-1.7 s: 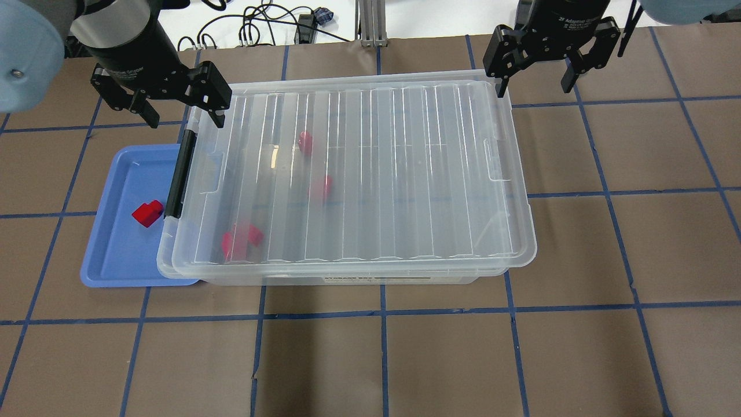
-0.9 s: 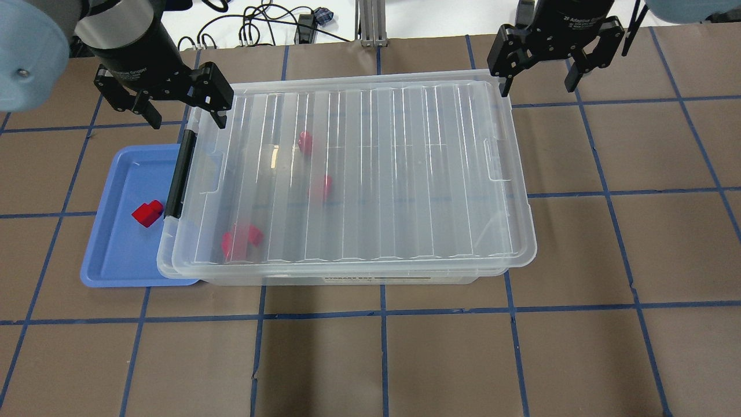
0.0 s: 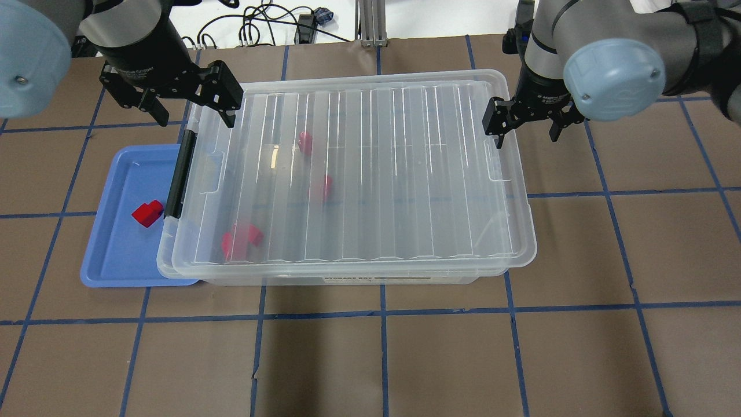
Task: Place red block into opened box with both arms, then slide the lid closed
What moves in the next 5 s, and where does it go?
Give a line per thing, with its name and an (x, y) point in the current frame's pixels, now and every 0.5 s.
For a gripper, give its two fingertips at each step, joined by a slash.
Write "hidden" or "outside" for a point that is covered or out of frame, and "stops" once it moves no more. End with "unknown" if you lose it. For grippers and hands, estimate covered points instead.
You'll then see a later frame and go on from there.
clear plastic lid: (352, 173) (352, 173) (372, 171) (410, 170) (444, 168) (461, 168) stops
robot's left gripper: (169, 121)/(230, 122) (171, 123)/(231, 123) (172, 124)/(232, 124) (175, 124)/(234, 125) (161, 108)/(221, 108) (131, 116)/(189, 111) (96, 141)/(143, 140) (81, 167)/(121, 172) (98, 201)/(135, 206) (124, 212)/(159, 217) (137, 213)/(169, 221)
robot's right gripper: (501, 142)/(551, 136) (501, 148)/(551, 143) (527, 152)/(579, 143) (563, 150)/(618, 141) (601, 150)/(658, 143) (618, 151)/(676, 145) (616, 143)/(675, 137) (549, 101)/(608, 96) (512, 112)/(570, 109) stops

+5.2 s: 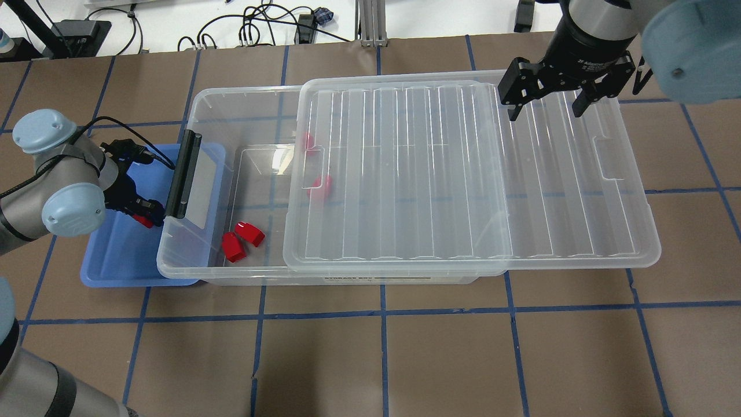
red block: (147, 213) (151, 181) (154, 149) (171, 137) (209, 154) (243, 171) (249, 177) (252, 181) (255, 185) (264, 202) (264, 202)
robot's left gripper: (140, 217)/(163, 223) (132, 193)/(146, 197) (113, 141)/(129, 143) (185, 141)/(203, 140) (224, 163)/(241, 160) (240, 176)/(256, 174) (246, 182)/(261, 180) (248, 185)/(264, 183) (247, 183)/(264, 182) (229, 163)/(268, 159) (213, 138)/(259, 133)
robot's right gripper: (513, 115)/(572, 112) (514, 115)/(574, 112) (515, 115)/(575, 112) (523, 112)/(582, 110) (559, 102)/(619, 103) (653, 114)/(717, 114) (683, 149)/outside (664, 177)/(720, 177) (649, 179)/(704, 178) (640, 178)/(694, 176) (627, 176)/(680, 173)

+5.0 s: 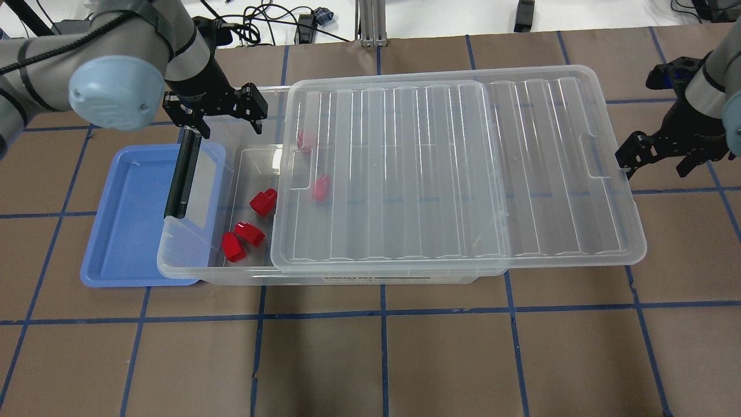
clear plastic lid: (450, 168) (431, 169) (402, 170) (374, 172) (353, 173) (346, 173) stops
robot's left gripper: (212, 135)/(259, 131) (195, 113)/(251, 110) (179, 109)/(239, 107) (164, 114)/(225, 113) (180, 120)/(239, 117) (190, 122)/(246, 117) (177, 121)/(235, 116) (160, 119)/(220, 116) stops
robot's right gripper: (626, 175)/(678, 173) (605, 173)/(657, 169) (575, 169)/(626, 165) (541, 164)/(592, 160) (522, 165)/(572, 159) (526, 140)/(579, 133) (510, 101)/(570, 96) (499, 108)/(561, 108) (501, 112)/(562, 112) stops

